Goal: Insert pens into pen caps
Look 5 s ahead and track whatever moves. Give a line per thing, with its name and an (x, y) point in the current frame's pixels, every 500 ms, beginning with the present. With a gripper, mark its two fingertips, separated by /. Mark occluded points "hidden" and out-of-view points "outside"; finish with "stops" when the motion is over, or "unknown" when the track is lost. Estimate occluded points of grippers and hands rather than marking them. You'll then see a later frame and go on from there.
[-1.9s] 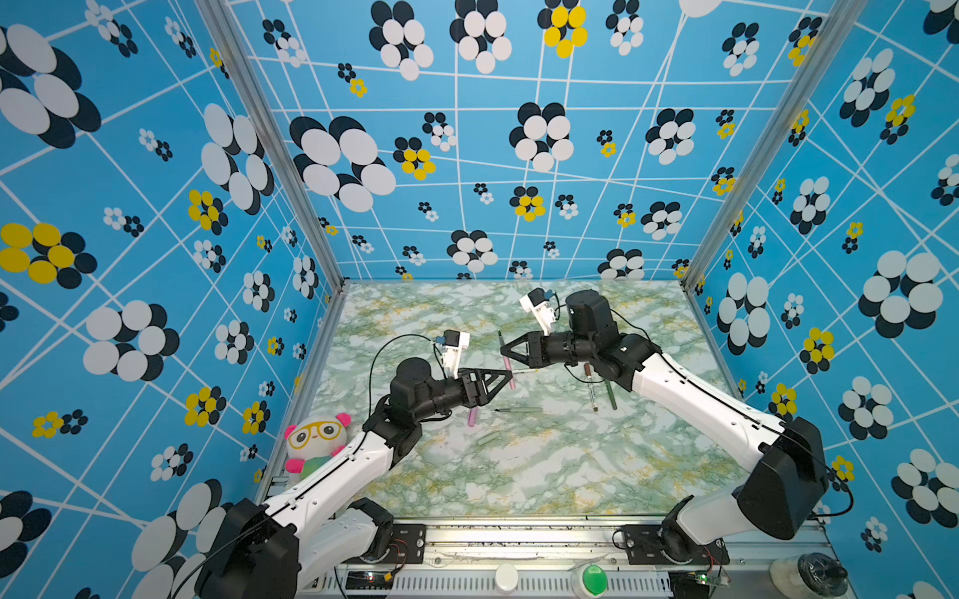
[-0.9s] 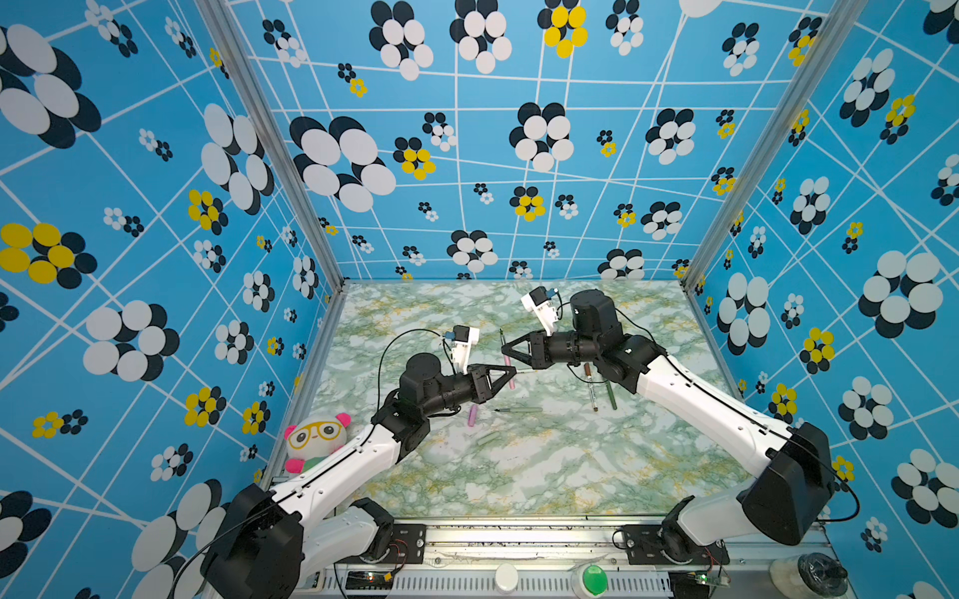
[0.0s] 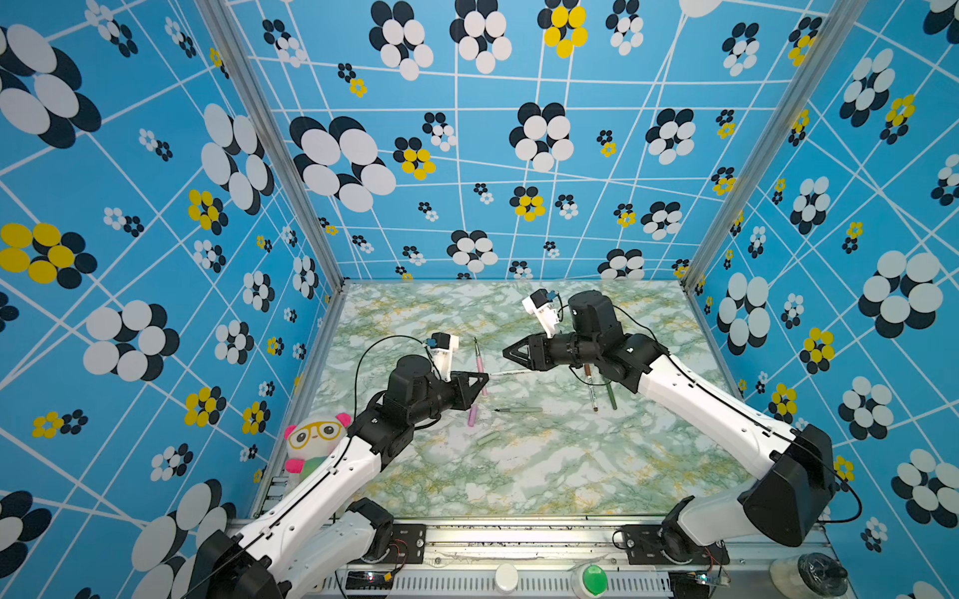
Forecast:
pink pen: (481, 367) (439, 403) (430, 415) (433, 412) (436, 410) (450, 403) (498, 400) (527, 391) stops
pink pen cap: (472, 415) (472, 415) (472, 415) hidden hidden hidden (535, 338) stops
robot's left gripper: (484, 377)/(488, 377) (441, 417)/(445, 416) (433, 432)/(438, 430) (437, 429)/(442, 427) (440, 426)/(444, 424) (454, 418)/(459, 416) (499, 410)/(503, 410) (527, 403)/(531, 404) stops
robot's right gripper: (504, 353)/(511, 351) (481, 389)/(495, 384) (466, 417)/(479, 411) (469, 417)/(476, 414) (471, 416)/(474, 415) (487, 375)/(490, 374) (533, 344)/(535, 344) (529, 341)/(531, 342) stops

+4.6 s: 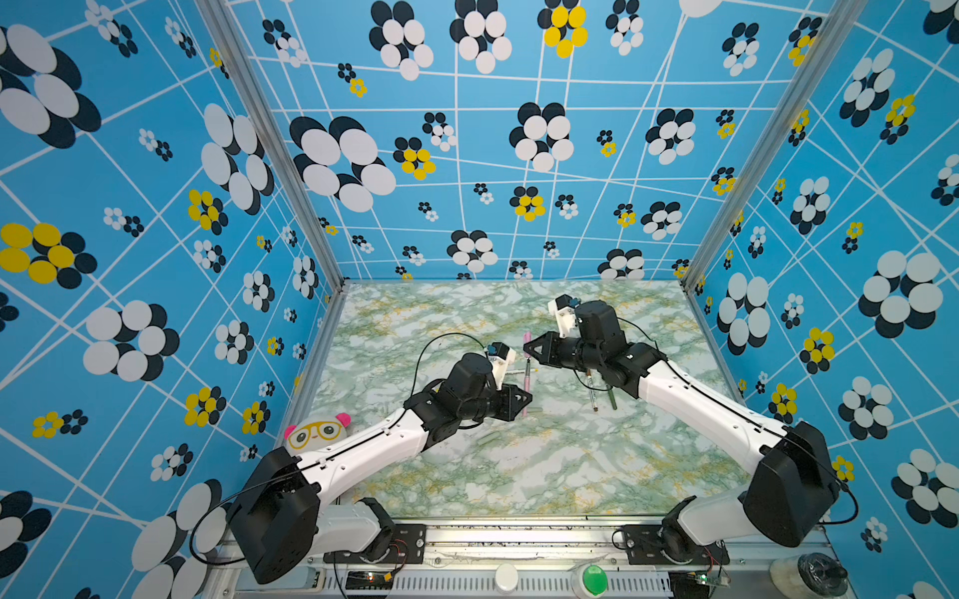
pink pen: (527, 388) (527, 387) (527, 387) (527, 386) (527, 386) (527, 386) (526, 386) (523, 384) (521, 379) (517, 373) (517, 365)
robot's left gripper: (528, 398)/(532, 399) (529, 396)/(533, 397) (529, 396)/(533, 397) (529, 396)/(533, 397) (528, 396)/(532, 396) (528, 397)/(532, 398) (527, 396)/(531, 397) (524, 393)/(528, 394) (523, 388)/(527, 389) (517, 377)/(521, 379) (518, 368)/(522, 370)

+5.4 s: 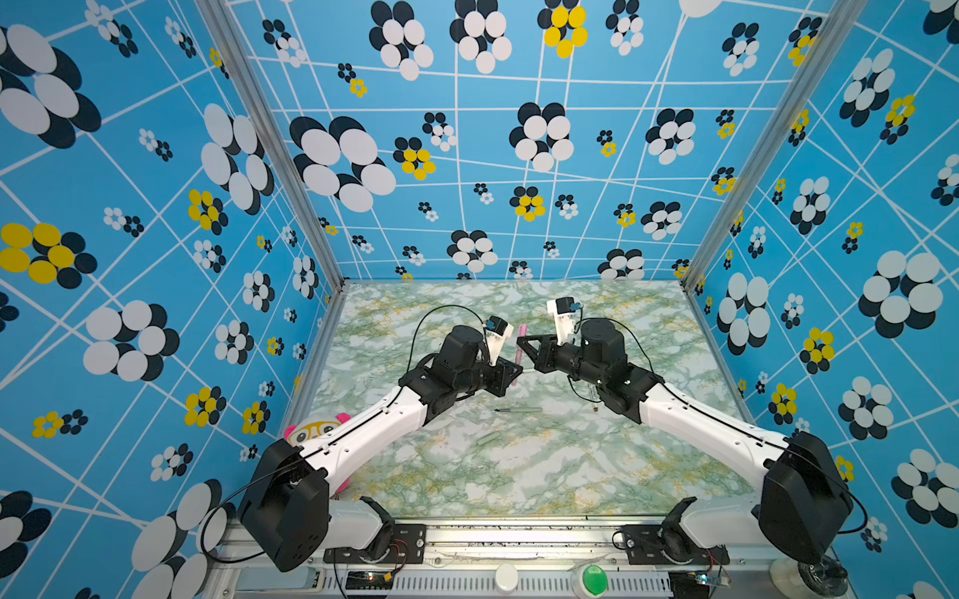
pink pen: (517, 362) (515, 364) (516, 362) (519, 358) (511, 351) (515, 353) (518, 355) (518, 356) (520, 356) (553, 358) (570, 387)
pink pen cap: (523, 335) (523, 338) (524, 337) (525, 332) (511, 324) (514, 326) (517, 329) (518, 331) (520, 329) (554, 334) (569, 368)
robot's left gripper: (518, 365)/(521, 367) (516, 367)/(520, 369) (515, 365)/(519, 367) (523, 365)/(526, 368) (514, 358)/(518, 359) (519, 361)/(522, 363) (521, 364)/(525, 365) (522, 365)/(526, 366) (521, 365)/(527, 366) (495, 377)/(522, 387) (494, 381)/(521, 391)
robot's right gripper: (517, 343)/(520, 343) (517, 347)/(519, 347) (517, 345)/(519, 345) (527, 342)/(531, 341) (528, 359)/(537, 358) (519, 358)/(527, 358) (516, 354)/(522, 353) (514, 354)/(519, 353) (516, 353)/(519, 352) (550, 355)/(553, 355) (568, 387)/(571, 388)

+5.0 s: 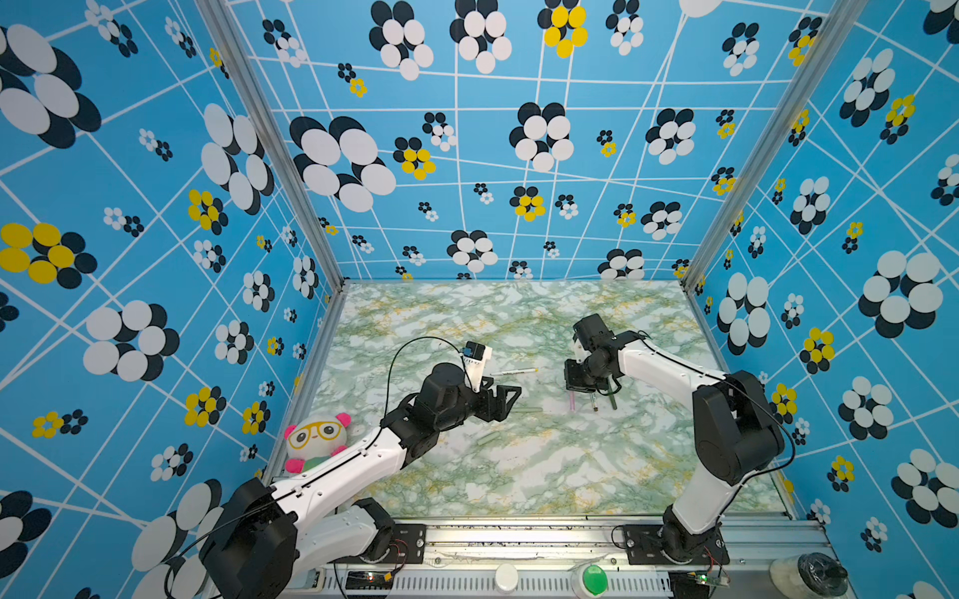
robot's left gripper: (494, 381)/(521, 391) (496, 382)/(522, 392) (497, 383)/(523, 393) (497, 382)/(523, 392) (497, 381)/(524, 390) (496, 379)/(523, 388) (496, 378)/(523, 388) (497, 376)/(524, 386) (497, 376)/(524, 386) (496, 376)/(524, 386) (468, 382)/(500, 385)
robot's right gripper: (568, 387)/(571, 388) (570, 389)/(574, 389) (570, 392)/(573, 392) (568, 391)/(577, 391) (566, 386)/(579, 387) (564, 369)/(576, 370) (563, 386)/(573, 385) (566, 390)/(572, 389) (569, 388)/(573, 387) (568, 387)/(577, 387) (537, 382)/(550, 378)

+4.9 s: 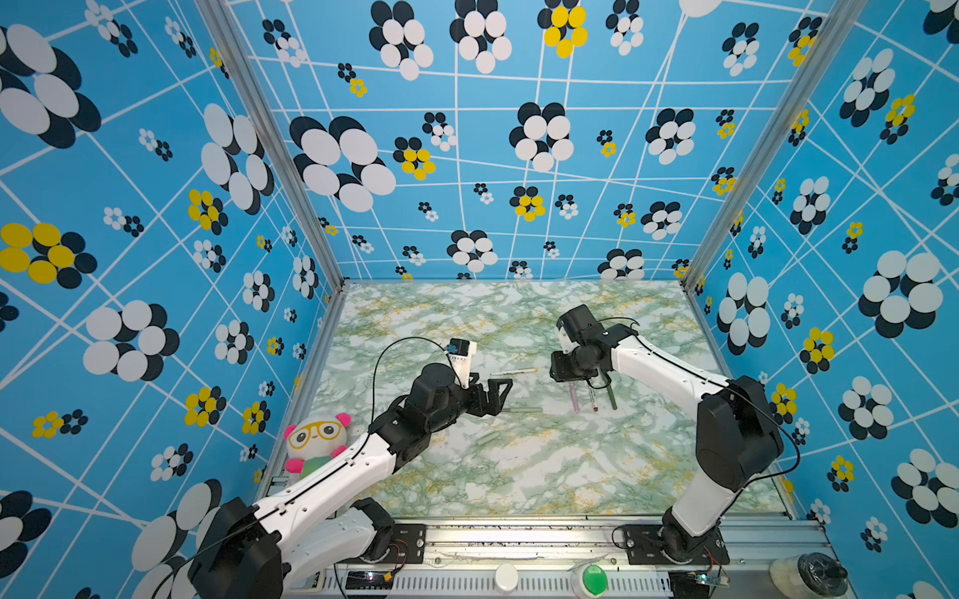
light green pen: (518, 410) (518, 410) (518, 410) (518, 410) (516, 398) (512, 378) (508, 364) (501, 366) (498, 370) stops
robot's left gripper: (480, 376)/(511, 383) (437, 399)/(467, 392) (431, 404)/(458, 393) (431, 403)/(458, 393) (435, 399)/(463, 391) (468, 389)/(491, 390) (492, 378)/(512, 380) (500, 377)/(514, 378) stops
robot's right gripper: (551, 375)/(565, 374) (511, 409)/(524, 397) (511, 418)/(520, 406) (509, 410)/(512, 406) (508, 403)/(510, 401) (512, 357)/(515, 356) (505, 354)/(508, 354) (499, 352)/(501, 352) (492, 363)/(494, 362) stops

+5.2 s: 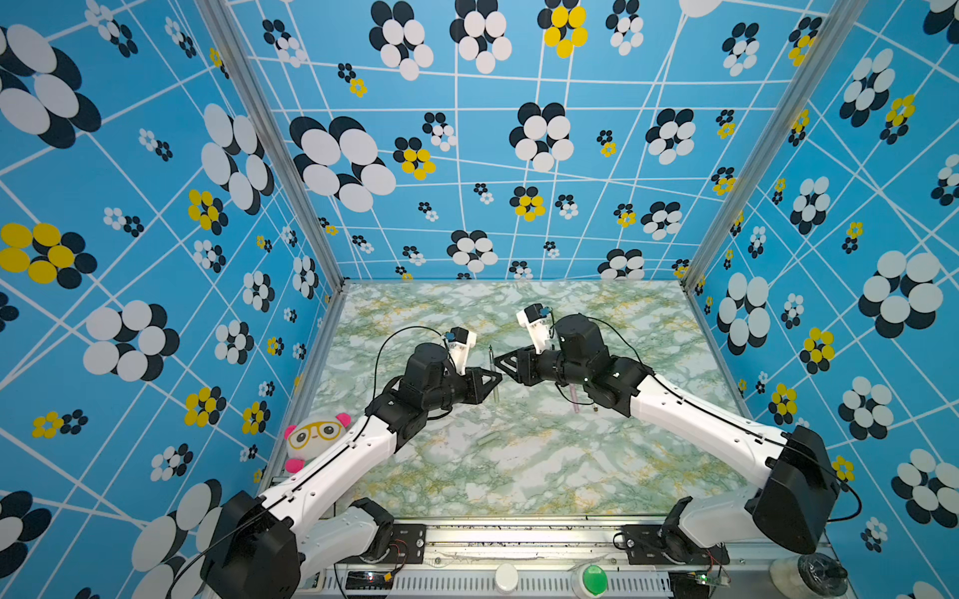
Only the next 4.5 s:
light green pen: (494, 374) (447, 388) (432, 401) (433, 409) (434, 410) (436, 408) (443, 409) (481, 416) (509, 416) (508, 415)
light green pen cap: (489, 437) (489, 437) (489, 437) (489, 437) (489, 437) (489, 437) hidden hidden (532, 353) (523, 358)
robot's left gripper: (498, 377)/(501, 377) (450, 393)/(455, 392) (435, 408)/(439, 407) (437, 416)/(441, 415) (438, 416)/(442, 414) (440, 412)/(444, 410) (446, 412)/(449, 411) (484, 421)/(488, 420) (513, 421)/(517, 422) (512, 419)/(515, 420)
robot's right gripper: (495, 361)/(504, 358) (506, 378)/(522, 381) (492, 418)/(508, 428) (486, 435)/(497, 444) (483, 431)/(487, 435) (479, 426)/(483, 430) (487, 414)/(490, 416) (517, 368)/(521, 369) (530, 359)/(533, 360) (520, 365)/(523, 366)

